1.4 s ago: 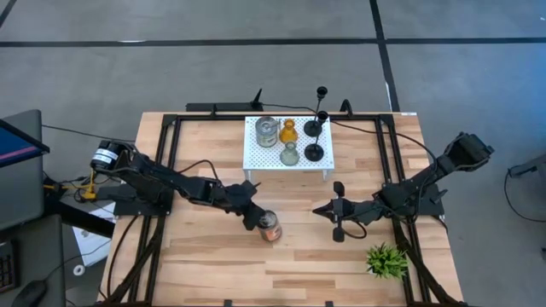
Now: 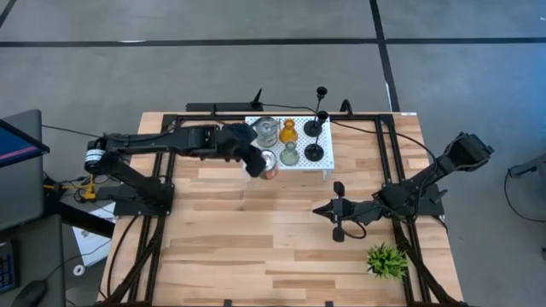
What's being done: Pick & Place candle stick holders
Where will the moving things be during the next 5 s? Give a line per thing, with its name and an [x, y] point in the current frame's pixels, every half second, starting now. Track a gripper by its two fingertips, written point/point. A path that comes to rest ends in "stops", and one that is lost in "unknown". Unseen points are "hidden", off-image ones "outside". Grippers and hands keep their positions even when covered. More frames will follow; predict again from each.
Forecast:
glass jar with orange contents: [267, 165] [264, 152] stops
left gripper: [270, 157]/[257, 166] [267, 143]/[255, 153] [267, 141]/[255, 152] [268, 138]/[256, 149] [256, 161]/[247, 169] [243, 183]/[239, 188] [231, 206]/[230, 207] [232, 204]/[231, 206] [240, 178]/[239, 180] [226, 163]/[226, 165] [206, 171]/[205, 173]
right gripper: [312, 211]/[312, 210] [312, 211]/[312, 210] [312, 211]/[312, 210] [312, 211]/[312, 210] [322, 208]/[322, 206] [332, 204]/[332, 202] [342, 200]/[341, 199] [362, 187]/[362, 185] stops

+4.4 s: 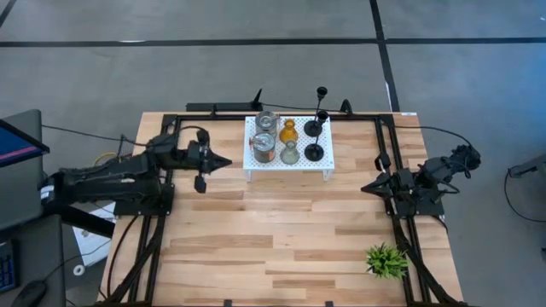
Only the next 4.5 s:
left gripper: [232, 161]/[231, 163] [204, 169]/[203, 171] [212, 177]/[211, 179] [219, 183]/[218, 185] [220, 186]/[220, 187] [222, 188]/[221, 190] [222, 189]/[221, 191] [216, 178]/[215, 180] stops
right gripper: [361, 190]/[361, 188] [360, 187]/[360, 185] [354, 194]/[354, 192] [351, 210]/[350, 209] [353, 216]/[353, 214] stops

